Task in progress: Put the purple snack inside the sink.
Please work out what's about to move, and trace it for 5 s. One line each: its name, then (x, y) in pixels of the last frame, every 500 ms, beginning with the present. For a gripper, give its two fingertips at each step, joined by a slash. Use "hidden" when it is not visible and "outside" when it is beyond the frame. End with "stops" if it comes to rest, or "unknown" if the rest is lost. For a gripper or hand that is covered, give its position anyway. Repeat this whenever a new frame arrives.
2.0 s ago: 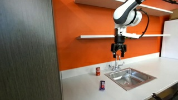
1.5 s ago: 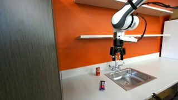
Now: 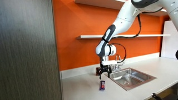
purple snack bar: (102, 85) (102, 85) (102, 85) (102, 85) (102, 85) (102, 85) (103, 85) (103, 85) (102, 81) (103, 77) (108, 75)
gripper: (108, 78)/(101, 79) (107, 81)/(100, 83) (107, 83)/(98, 83) (107, 83)/(99, 84) (108, 84)/(99, 84) (108, 84)/(99, 85) (106, 85)/(101, 85) (105, 85)/(102, 85) (105, 82)/(101, 82) (104, 77)/(101, 77) (110, 75)/(107, 75)

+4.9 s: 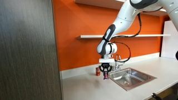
purple snack bar: (106, 75) (114, 75) (122, 74) (129, 74) (129, 74) (129, 75) (128, 77) (126, 78) (126, 81) (125, 83) (125, 84)
gripper: (107, 75)/(104, 75) (118, 75)/(115, 75) (127, 75)/(124, 75) (131, 75)/(127, 75) (131, 75)/(127, 75) (131, 76)/(128, 75) (130, 77)/(127, 77) (128, 79)/(125, 78) (128, 82)/(125, 81) (127, 84)/(124, 84) (126, 86)/(123, 85)

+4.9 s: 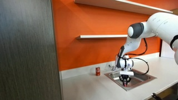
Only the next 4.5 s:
gripper: (127, 85)/(124, 85) (126, 86)/(123, 86) (128, 85)/(121, 85) (127, 80)/(120, 79) (128, 77)/(121, 78) (125, 75)/(119, 77) (125, 75)/(119, 77) (130, 78)/(123, 80) (132, 78)/(125, 81) (132, 78)/(125, 81)

